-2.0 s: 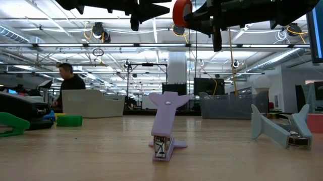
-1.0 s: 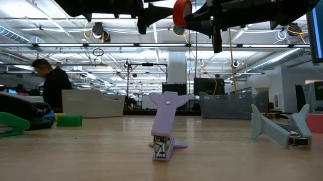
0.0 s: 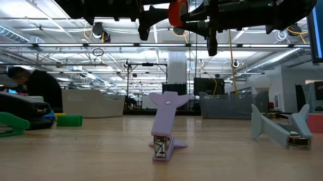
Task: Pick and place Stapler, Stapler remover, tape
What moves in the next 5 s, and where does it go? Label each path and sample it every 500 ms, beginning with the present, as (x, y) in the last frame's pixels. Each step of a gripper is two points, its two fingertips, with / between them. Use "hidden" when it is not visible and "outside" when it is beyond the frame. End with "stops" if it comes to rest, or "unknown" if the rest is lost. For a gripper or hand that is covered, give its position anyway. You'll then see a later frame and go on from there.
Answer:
red tape roll: (178, 12) (178, 10) (144, 41) (113, 70) hidden hidden hidden hidden hidden hidden hidden
robot's left gripper: (176, 10)/outside (175, 3)/outside (161, 33)/(161, 31) (114, 68)/(114, 68) (97, 92)/(98, 92) (91, 107)/(91, 107) (92, 108)/(94, 108) (94, 107)/(95, 108) (93, 107)/(96, 108) (106, 79)/(111, 77) (116, 48)/(120, 41)
robot's right gripper: (176, 23)/(176, 26) (176, 20)/(176, 24) (194, 1)/(191, 14) outside/(196, 6) outside/(194, 9) outside/(193, 9) (195, 0)/(193, 11) (195, 0)/(193, 11) (195, 0)/(193, 11) outside/(195, 8) outside

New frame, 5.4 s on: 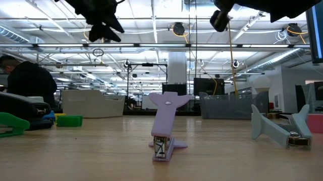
pink tape roll: (319, 123) (319, 123) (319, 123) (319, 123) (319, 123) (319, 123) (319, 123) (316, 118) (262, 50) (209, 20) (198, 14)
robot's left gripper: (120, 41)/(123, 32) (128, 30)/(129, 20) (134, 15)/(133, 5) (134, 14)/(133, 3) (134, 13)/(133, 3) (134, 13)/(133, 2) (134, 13)/(133, 2) (134, 13)/(133, 3) (141, 7)/outside (164, 6)/outside outside
robot's right gripper: outside outside/(233, 8) (298, 48)/(295, 55) (309, 76)/(307, 81) (319, 87)/(318, 95) (322, 103)/(321, 110) outside outside (252, 62)/(252, 66) (194, 24)/(194, 27) (191, 26)/(191, 29)

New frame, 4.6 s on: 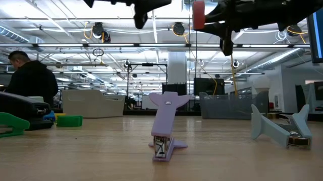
pink tape roll: (198, 15) (198, 14) (198, 14) (197, 13) (196, 14) (188, 18) (188, 17) (175, 34) (135, 66) (105, 78) hidden
robot's left gripper: (170, 1)/outside (188, 2)/outside (189, 7)/outside (186, 15)/outside (188, 11)/outside (188, 9)/outside (189, 6)/(189, 2) (183, 19)/(183, 16) (135, 70)/(136, 68) (108, 81)/(110, 81) (108, 94)/(109, 94)
robot's right gripper: (193, 25)/(193, 28) (191, 25)/(191, 27) (191, 26)/(191, 28) (191, 23)/(191, 26) (190, 24)/(191, 27) (184, 28)/(184, 31) (183, 27)/(184, 30) (186, 28)/(186, 37) (200, 26)/(198, 39) (199, 24)/(197, 37) (196, 25)/(194, 38)

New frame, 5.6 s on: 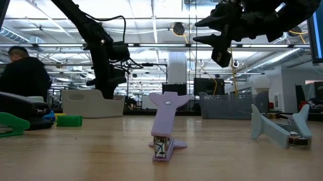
robot's left gripper: (109, 105)/(110, 105) (110, 105)/(112, 105) (109, 99)/(115, 99) (117, 66)/(123, 61) (135, 11)/outside (133, 10)/outside (103, 22)/(100, 7) (96, 31)/(92, 17) (96, 33)/(93, 19) stops
robot's right gripper: (194, 27)/(193, 39) (194, 27)/(193, 39) (194, 27)/(193, 39) (195, 27)/(193, 38) (198, 12)/(195, 25) outside outside outside outside outside outside

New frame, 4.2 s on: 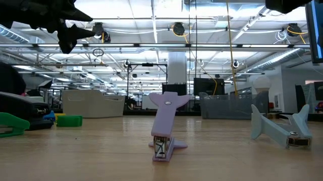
teal tape roll: hidden hidden hidden hidden hidden hidden hidden hidden hidden (174, 3) (162, 6)
robot's left gripper: (96, 34)/(93, 20) (95, 33)/(92, 20) (95, 33)/(92, 19) (95, 33)/(92, 20) (96, 34)/(93, 21) (96, 34)/(93, 21) (96, 34)/(93, 21) (96, 34)/(93, 21) (96, 28)/(93, 13) (112, 4)/outside (133, 6)/outside
robot's right gripper: outside outside outside outside outside outside outside outside (279, 52)/(279, 55) (179, 6)/(180, 9) (160, 14)/(161, 16)

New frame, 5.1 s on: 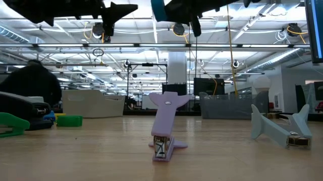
teal tape roll: (159, 8) (158, 7) (159, 9) (154, 8) (150, 10) (142, 36) (133, 62) (95, 84) (92, 89) (98, 97) (99, 99)
robot's left gripper: (137, 6)/outside (152, 8)/outside (155, 3)/outside (156, 2)/outside (155, 1)/outside (153, 8)/(152, 5) (141, 59)/(141, 57) (97, 87)/(98, 86) (96, 91)/(97, 91) (102, 103)/(104, 102) (102, 105)/(104, 104)
robot's right gripper: (159, 15)/(160, 17) (158, 14)/(159, 16) (159, 17)/(160, 19) (152, 15)/(153, 17) (151, 19)/(152, 21) (154, 21)/(155, 27) (187, 37)/(188, 44) (193, 35)/(194, 42) stops

